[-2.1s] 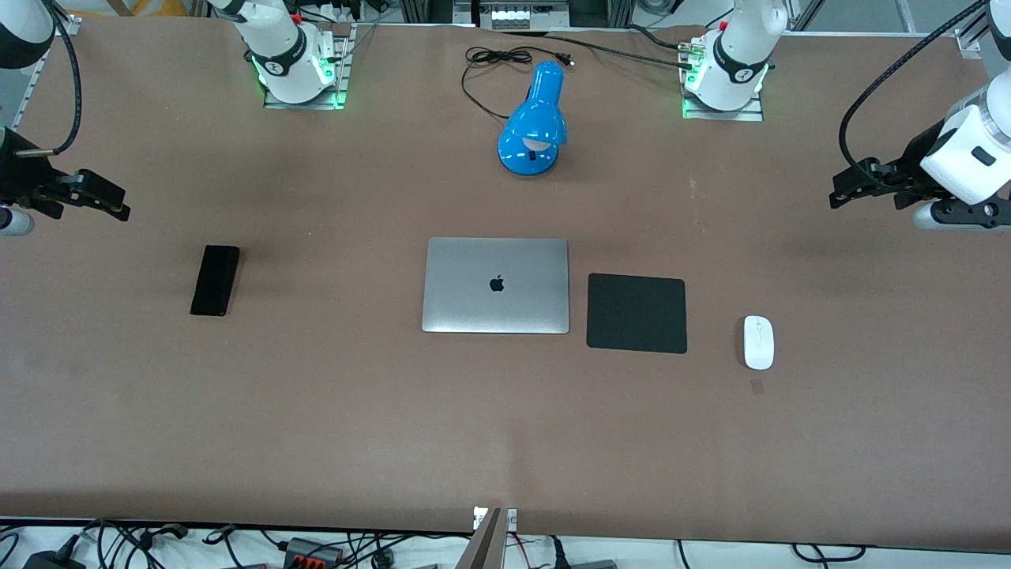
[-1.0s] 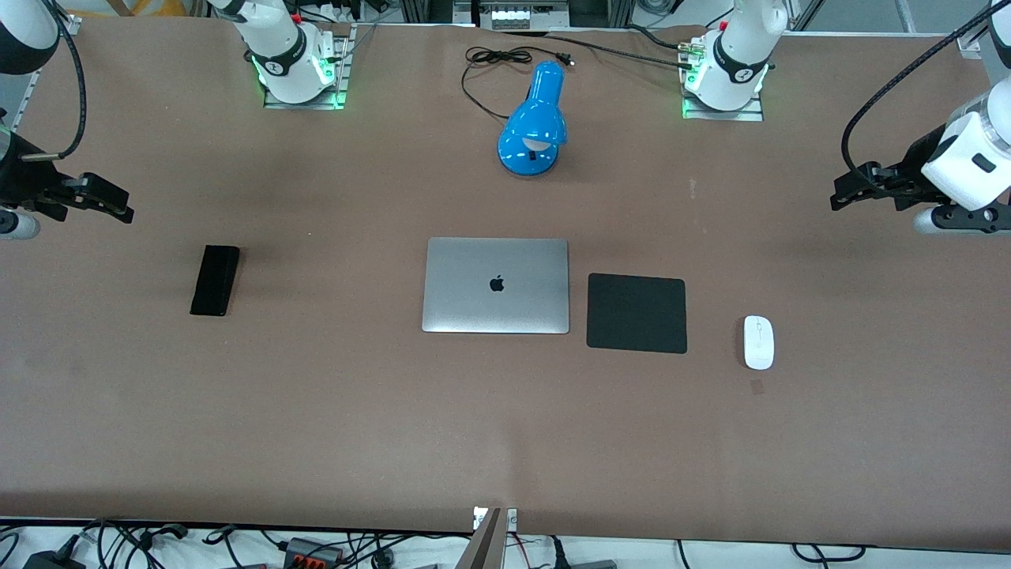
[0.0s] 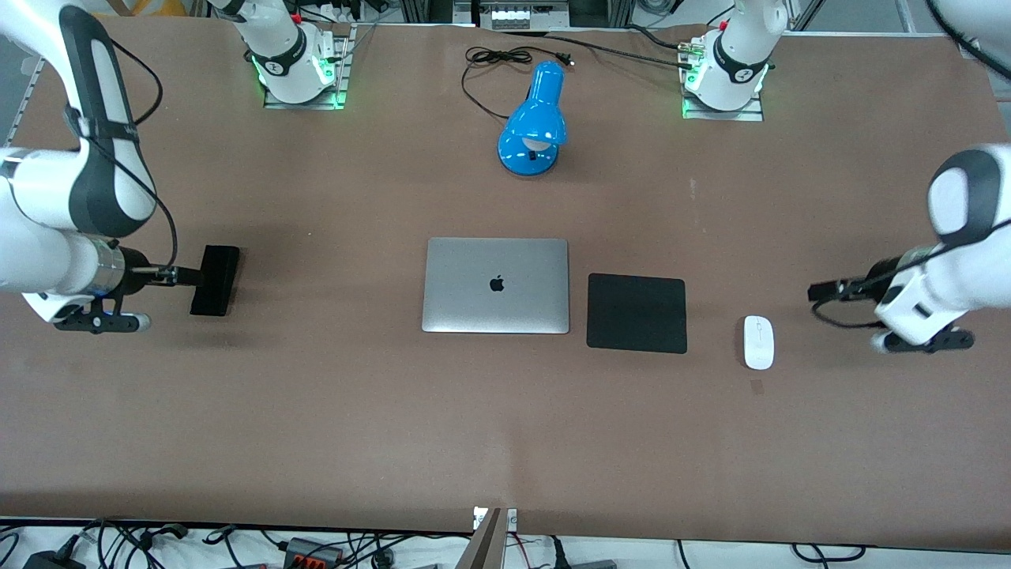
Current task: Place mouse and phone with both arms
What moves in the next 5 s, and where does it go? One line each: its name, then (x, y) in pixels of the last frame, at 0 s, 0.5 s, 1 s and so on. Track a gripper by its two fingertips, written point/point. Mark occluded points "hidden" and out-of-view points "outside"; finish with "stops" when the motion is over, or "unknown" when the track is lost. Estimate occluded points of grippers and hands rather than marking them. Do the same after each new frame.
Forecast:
black phone: (215, 280) (215, 280) (215, 280) (215, 280) (215, 280) (215, 280) (214, 280) (255, 277) (314, 274) (359, 273) (373, 276)
white computer mouse: (758, 341) (758, 341) (758, 341) (758, 341) (758, 341) (758, 341) (758, 341) (724, 332) (676, 318) (641, 309) (641, 311)
robot's left gripper: (811, 295)/(860, 292) (755, 340)/(799, 341) (734, 346)/(777, 351) (736, 345)/(778, 353) (735, 345)/(777, 352) (737, 344)/(778, 351) (741, 346)/(769, 351) (711, 333)/(738, 338) (625, 308)/(652, 310) (628, 314)/(655, 317) (623, 314)/(661, 318)
robot's right gripper: (151, 277)/(198, 279) (161, 289)/(204, 294) (181, 282)/(221, 286) (191, 284)/(230, 288) (193, 283)/(232, 287) (194, 285)/(232, 289) (195, 286)/(226, 289) (199, 284)/(232, 286) (266, 288)/(301, 287) (346, 282)/(380, 281) (368, 285)/(401, 284)

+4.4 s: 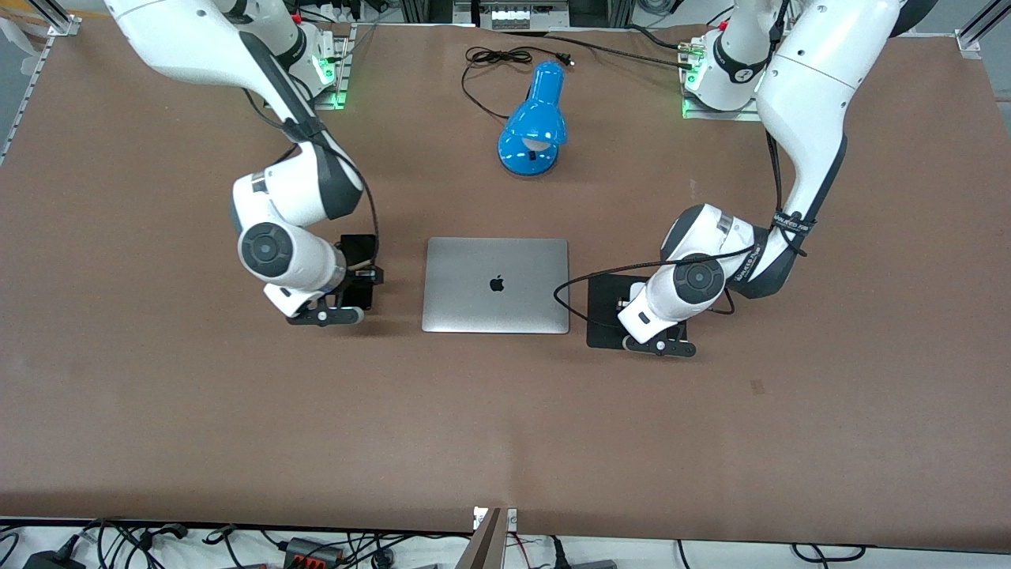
black phone: (355, 272) (369, 275) (383, 278) (395, 281) stops
robot's left gripper: (626, 313)/(653, 316) (626, 314)/(657, 318) (633, 317)/(676, 320) (716, 316)/(765, 312) (775, 285)/(826, 282) (805, 238)/(859, 235) (814, 227)/(867, 222) (802, 215)/(860, 214) (824, 213)/(882, 210) (827, 216)/(885, 213) (832, 217)/(890, 214)
robot's right gripper: (336, 281)/(371, 280) (363, 285)/(396, 284) (376, 286)/(408, 286) (377, 288)/(409, 287) (377, 290)/(409, 289) (372, 298)/(413, 299) (312, 296)/(362, 301) (202, 293)/(257, 301) (74, 284)/(138, 287) (28, 263)/(95, 266) (57, 232)/(121, 234)

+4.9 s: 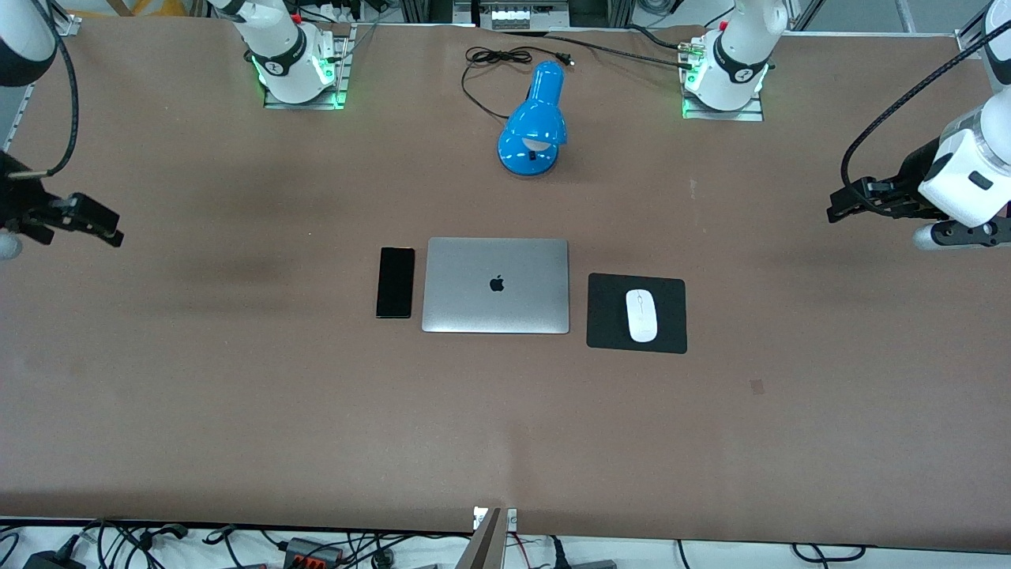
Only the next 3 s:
robot's right gripper: (53, 240)/(117, 242) (65, 211)/(128, 213) (68, 213)/(130, 214) (72, 212)/(132, 213) stops

